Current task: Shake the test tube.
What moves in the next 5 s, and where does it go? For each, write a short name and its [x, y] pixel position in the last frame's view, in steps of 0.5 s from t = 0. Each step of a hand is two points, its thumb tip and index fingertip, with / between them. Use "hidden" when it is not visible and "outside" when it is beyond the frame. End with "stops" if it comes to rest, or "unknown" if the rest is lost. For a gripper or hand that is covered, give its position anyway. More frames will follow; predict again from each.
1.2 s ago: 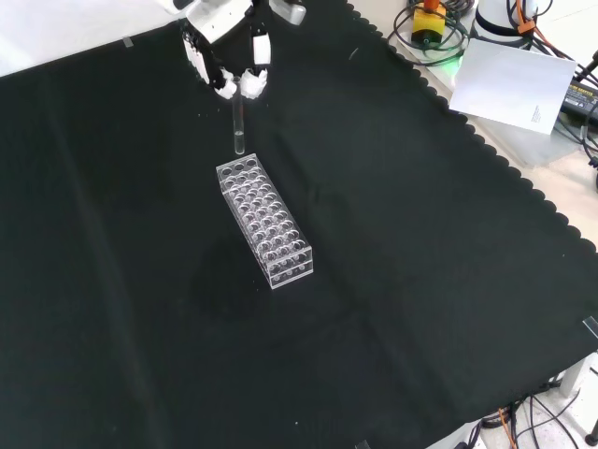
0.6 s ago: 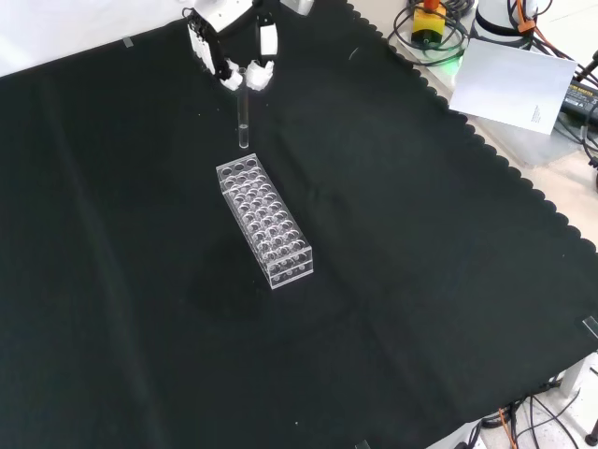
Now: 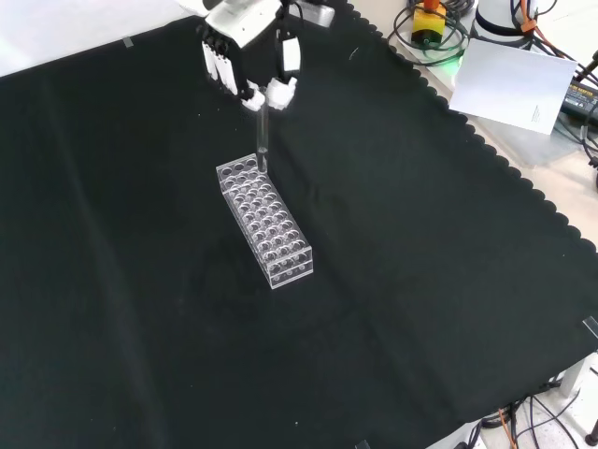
clear glass test tube: [263, 130] [254, 123] [236, 93] [218, 63] [229, 110] [243, 142] [240, 123] [236, 111] [232, 99] [230, 102] [229, 117]
white robot hand: [270, 97]/[259, 103] [262, 92]/[250, 97] [243, 65]/[232, 68] [225, 38]/[213, 39] [236, 81]/[224, 86] [250, 112]/[239, 118] [248, 96]/[236, 101] [243, 85]/[232, 89] [239, 73]/[227, 76] [236, 76]/[224, 80] [234, 90]/[222, 94]

